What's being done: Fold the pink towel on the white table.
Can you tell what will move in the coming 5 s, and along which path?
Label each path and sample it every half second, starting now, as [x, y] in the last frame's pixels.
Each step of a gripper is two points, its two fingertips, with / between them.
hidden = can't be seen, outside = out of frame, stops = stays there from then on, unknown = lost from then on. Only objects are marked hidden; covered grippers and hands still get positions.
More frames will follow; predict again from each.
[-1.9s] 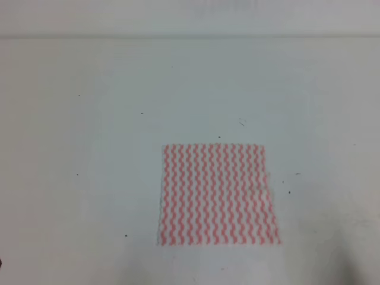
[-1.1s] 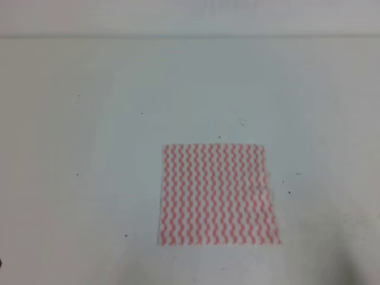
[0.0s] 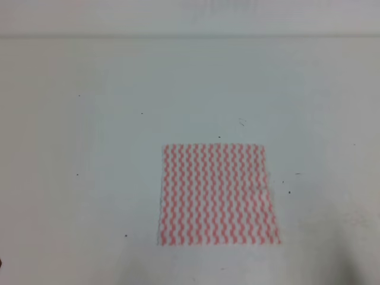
robot's left gripper: outside outside outside outside outside outside outside outside [22, 188]/[22, 188] [78, 176]/[78, 176] [140, 189]/[140, 189]
robot's right gripper: outside outside outside outside outside outside outside outside outside outside [314, 216]/[314, 216]

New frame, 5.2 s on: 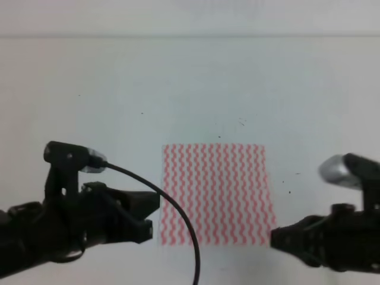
robot's left gripper: [154, 198]/[154, 198] [162, 208]/[162, 208] [162, 209]/[163, 209] [162, 209]/[162, 209] [162, 209]/[163, 209] [162, 209]/[162, 209] [163, 209]/[163, 209] [163, 209]/[163, 209] [161, 208]/[161, 208] [160, 209]/[160, 210] [172, 231]/[172, 231]
robot's right gripper: [285, 228]/[285, 228] [271, 234]/[280, 235] [266, 233]/[300, 244] [265, 239]/[299, 251] [264, 243]/[299, 256] [262, 243]/[296, 257] [256, 240]/[286, 251] [260, 242]/[283, 250] [267, 245]/[275, 248] [266, 239]/[266, 239] [258, 218]/[258, 219]

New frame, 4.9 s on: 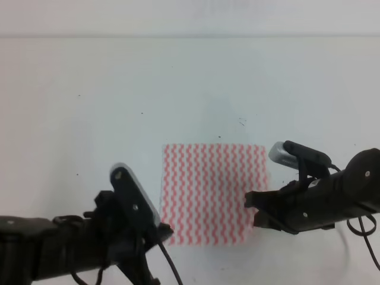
pink zigzag towel: [214, 194] [213, 190] [212, 186] [212, 183] [212, 183] [212, 183] [212, 182] [212, 182] [213, 180] [214, 175] [216, 172]
robot's left gripper: [169, 228]/[169, 228] [175, 219]/[175, 219] [174, 202]/[178, 209] [165, 199]/[181, 234] [163, 214]/[173, 253] [159, 220]/[167, 252] [159, 231]/[161, 238] [166, 227]/[166, 228] [165, 214]/[165, 214] [166, 202]/[167, 202] [169, 184]/[169, 184]
robot's right gripper: [258, 222]/[259, 222] [259, 201]/[259, 201] [261, 194]/[261, 194] [261, 193]/[261, 193] [261, 195]/[261, 195] [261, 195]/[261, 195] [261, 195]/[261, 195] [261, 195]/[261, 195] [258, 186]/[258, 186] [261, 174]/[261, 174] [260, 167]/[260, 167]

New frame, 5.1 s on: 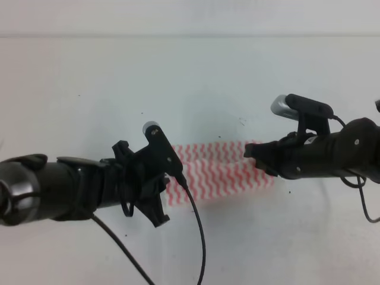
robot's left gripper: [168, 181]/[169, 181] [170, 178]/[170, 178] [169, 179]/[169, 179] [170, 170]/[170, 170] [168, 162]/[168, 162] [170, 165]/[170, 165] [170, 165]/[170, 165] [171, 161]/[171, 161] [169, 149]/[169, 149] [168, 151]/[168, 151] [170, 153]/[170, 153]
robot's right gripper: [258, 165]/[258, 165] [255, 162]/[255, 162] [263, 161]/[263, 161] [261, 156]/[262, 156] [257, 151]/[258, 151] [256, 152]/[256, 152] [256, 153]/[256, 153] [256, 153]/[256, 153] [256, 153]/[256, 153] [256, 152]/[256, 152] [257, 147]/[257, 147]

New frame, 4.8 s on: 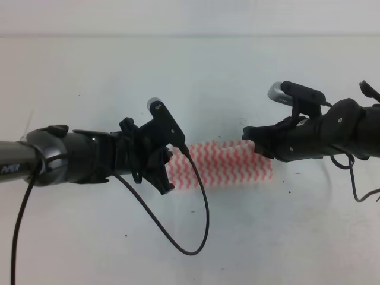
robot's left gripper: [169, 153]/[169, 153] [170, 153]/[170, 153] [171, 153]/[171, 153] [170, 153]/[171, 153] [171, 151]/[171, 151] [171, 148]/[171, 148] [171, 152]/[171, 153] [164, 138]/[174, 157] [164, 115]/[179, 132] [177, 143]/[178, 143] [184, 134]/[184, 134]
robot's right gripper: [257, 150]/[257, 150] [258, 144]/[258, 144] [259, 141]/[260, 141] [257, 137]/[257, 137] [253, 137]/[253, 137] [253, 139]/[253, 139] stops

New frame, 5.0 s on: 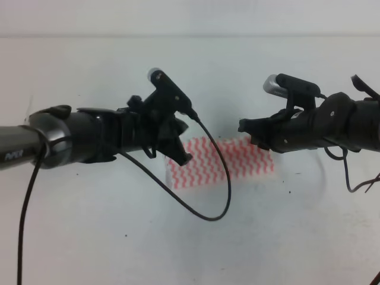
pink zigzag towel: [220, 161] [220, 161] [220, 162] [215, 166] stops
robot's left gripper: [184, 134]/[184, 134] [196, 152]/[196, 152] [197, 174]/[197, 174] [189, 183]/[189, 183] [193, 164]/[193, 164] [219, 163]/[219, 163] [230, 159]/[230, 159] [233, 153]/[233, 153] [231, 148]/[231, 148] [229, 141]/[229, 141] [225, 138]/[225, 138]
robot's right gripper: [253, 141]/[253, 141] [253, 141]/[253, 141] [252, 143]/[252, 143] [251, 146]/[251, 146] [251, 146]/[251, 146] [252, 144]/[252, 144] [252, 142]/[252, 142] [252, 142]/[252, 142] [249, 141]/[254, 143] [244, 131]/[262, 137] [239, 128]/[248, 130]

